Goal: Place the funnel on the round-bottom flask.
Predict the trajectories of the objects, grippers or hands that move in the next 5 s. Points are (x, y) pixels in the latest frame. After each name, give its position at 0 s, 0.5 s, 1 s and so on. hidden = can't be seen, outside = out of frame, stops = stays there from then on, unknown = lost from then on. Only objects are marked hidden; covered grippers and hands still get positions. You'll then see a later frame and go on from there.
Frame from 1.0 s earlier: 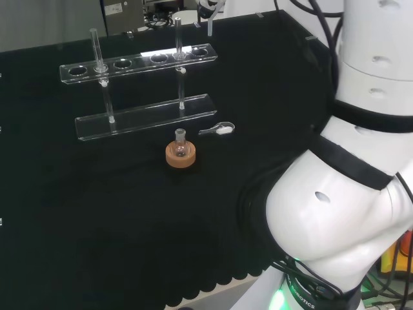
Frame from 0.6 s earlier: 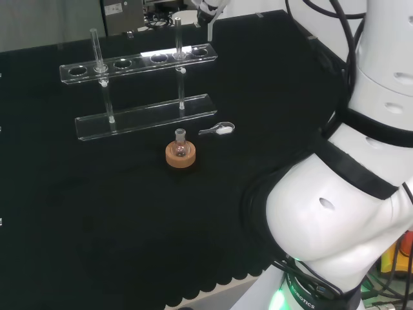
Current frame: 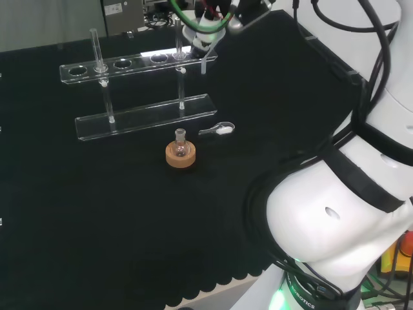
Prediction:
translucent plastic funnel: (204, 43) (187, 63) (185, 81) (182, 88) (180, 94) (177, 101) (175, 107) stops
robot's hand: (208, 37) (191, 57) (188, 75) (187, 81) (183, 89) (182, 92) (177, 102) (177, 104) (178, 103) (174, 106) (174, 104)

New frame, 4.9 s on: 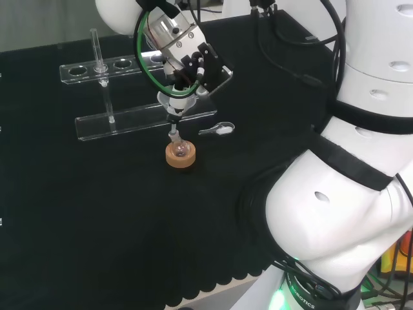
translucent plastic funnel: (176, 108) (177, 108) (179, 111) (185, 109) (182, 112) (178, 116) (180, 116) (181, 117) (181, 118) stops
robot's hand: (174, 104) (175, 104) (177, 107) (183, 105) (180, 108) (176, 112) (179, 110) (179, 112) (179, 113) (185, 111) (184, 110)

